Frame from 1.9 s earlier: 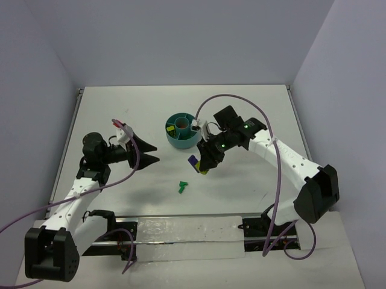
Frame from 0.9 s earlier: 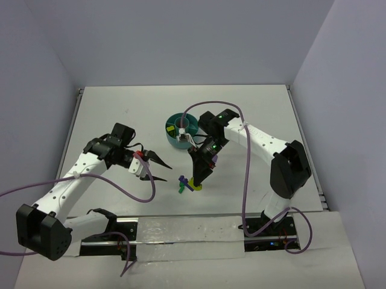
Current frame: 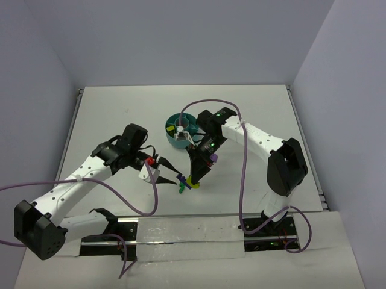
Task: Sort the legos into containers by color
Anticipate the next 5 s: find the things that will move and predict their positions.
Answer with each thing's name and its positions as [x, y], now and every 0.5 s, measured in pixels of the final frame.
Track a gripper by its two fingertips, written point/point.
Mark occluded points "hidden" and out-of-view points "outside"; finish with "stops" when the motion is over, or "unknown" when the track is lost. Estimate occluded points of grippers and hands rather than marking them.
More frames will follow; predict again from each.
dark purple lego plate: [184, 181] [186, 185] [187, 187] [186, 192] [178, 173] [166, 138] [166, 115] [170, 104] [173, 111] [173, 114] hidden
lime green lego: [193, 182] [194, 184] [195, 185] [195, 183] [199, 165] [206, 136] [208, 127] [207, 125] [207, 125] [206, 125] [199, 122]
robot's left gripper: [182, 175]/[178, 183] [183, 181]/[181, 183] [183, 184]/[182, 186] [183, 185]/[181, 187] [178, 195]/[177, 197] [162, 144]/[163, 146] [159, 89]/[160, 91] [169, 101]/[170, 102] [173, 107]/[174, 108] [172, 110]/[173, 112] [170, 107]/[176, 115]
robot's right gripper: [192, 183]/[191, 181] [192, 185]/[192, 183] [194, 186]/[193, 184] [194, 185]/[193, 182] [195, 180]/[195, 178] [205, 135]/[208, 132] [205, 125]/[209, 122] [205, 126]/[209, 123] [206, 126]/[210, 123] [205, 125]/[209, 122] [201, 122]/[205, 119]

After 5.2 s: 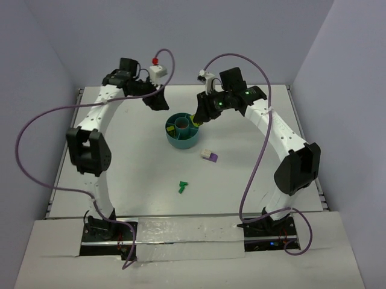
lime green lego: [196, 121] [174, 126] [171, 134] [169, 138] [169, 137] [169, 137] [170, 133] [172, 130] stops
robot's left gripper: [163, 101]/[169, 108] [159, 110]/[160, 121] [161, 122]/[159, 131] [165, 128]/[163, 136] [169, 133]/[168, 139] [169, 134]/[168, 139] [166, 130]/[167, 135] [169, 123]/[172, 127] [170, 125]/[173, 128] stops
robot's right gripper: [194, 120]/[198, 117] [172, 126]/[175, 123] [169, 136]/[170, 132] [168, 140]/[169, 135] [168, 140]/[169, 135] [168, 141]/[170, 133] [175, 134]/[183, 120] [194, 121]/[205, 110] [197, 123]/[209, 113] stops

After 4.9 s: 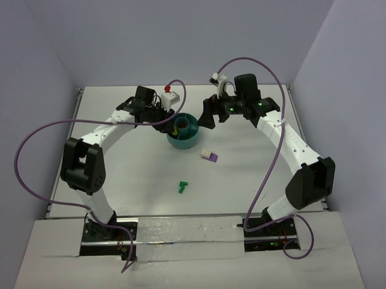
light purple lego: [211, 157] [211, 157] [211, 157] [211, 157] [211, 157] [211, 157] [211, 157] [211, 157] [211, 157] [208, 147] [200, 122]
white lego brick: [206, 154] [206, 154] [206, 154] [206, 154] [206, 154] [206, 154] [206, 154] [206, 154] hidden hidden [198, 110]
robot's left gripper: [170, 127]/[174, 130] [168, 126]/[175, 131] [159, 108]/[173, 119] [138, 103]/[156, 115] [143, 129]/[155, 144] [146, 135]/[155, 150] [139, 130]/[149, 143] [135, 128]/[146, 142] [135, 129]/[146, 142] [136, 129]/[147, 142] [146, 108]/[153, 122]
robot's right gripper: [198, 123]/[209, 113] [198, 123]/[209, 113] [203, 122]/[217, 111] [221, 137]/[236, 122] [219, 154]/[230, 140] [213, 140]/[222, 128] [203, 146]/[211, 134] [203, 156]/[209, 143] [205, 159]/[210, 148] [210, 159]/[212, 153] [203, 119]/[207, 113]

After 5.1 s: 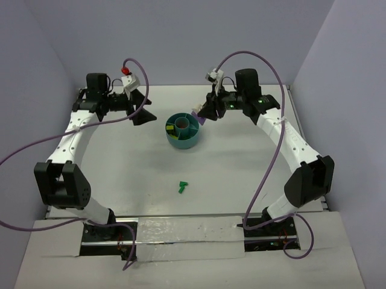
light purple lego: [198, 117] [186, 116] [180, 115] [177, 112] [172, 112] [173, 111] [163, 112] [167, 105] [171, 106] [174, 110] [174, 114]
white lego brick: [198, 110] [186, 107] [180, 105] [177, 102] [172, 102] [172, 101] [182, 95] [191, 100] [195, 106] [196, 109] [194, 109]
robot's left gripper: [151, 103]/[157, 117] [167, 98]/[168, 111] [171, 103]/[169, 113] [171, 104]/[169, 114] [173, 105]/[171, 113] [172, 107]/[171, 111] [163, 113]/[163, 116] [162, 102]/[166, 105] [168, 105]/[171, 108] [170, 108]/[173, 111] [170, 112]/[173, 115]
robot's right gripper: [198, 114]/[201, 108] [185, 113]/[187, 107] [179, 110]/[180, 104] [177, 109]/[179, 103] [172, 109]/[174, 103] [172, 107]/[174, 102] [181, 101]/[183, 97] [192, 105]/[196, 101] [196, 111]/[200, 106] stops

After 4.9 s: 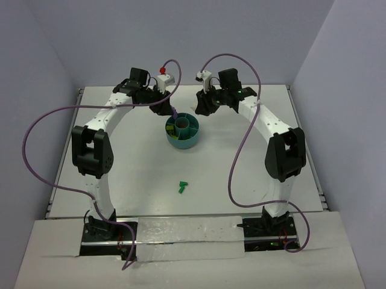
light purple lego: [174, 113] hidden hidden hidden hidden hidden [172, 120] stops
white lego brick: [195, 108] [193, 111] [192, 114] [193, 119] [194, 124] stops
robot's left gripper: [170, 110]/[173, 114] [169, 111]/[174, 117] [167, 106]/[175, 113] [161, 97]/[171, 104] [161, 96]/[171, 103] [157, 99]/[167, 107] [152, 115]/[160, 123] [149, 137]/[157, 145] [145, 137]/[154, 145] [145, 139]/[154, 148] [144, 140]/[154, 150]
robot's right gripper: [196, 112]/[200, 108] [196, 116]/[199, 112] [193, 118]/[197, 114] [191, 121]/[195, 117] [190, 124]/[196, 117] [190, 126]/[196, 119] [201, 146]/[203, 138] [202, 178]/[202, 171] [192, 187]/[192, 180] [185, 189]/[183, 183] [181, 190]/[180, 181]

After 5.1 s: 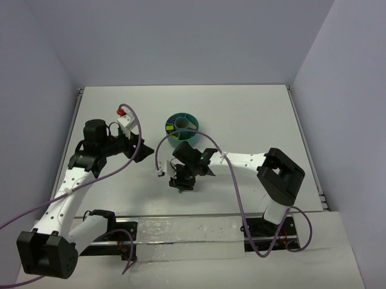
robot's right gripper: [180, 190]/[180, 181] [177, 188]/[178, 179] [179, 188]/[180, 179] [180, 185]/[180, 181] [182, 181]/[182, 177] [178, 163]/[179, 159] [179, 152]/[181, 149] [183, 132]/[185, 129] [182, 130]/[184, 126] [181, 133]/[186, 125] [182, 134]/[187, 127]

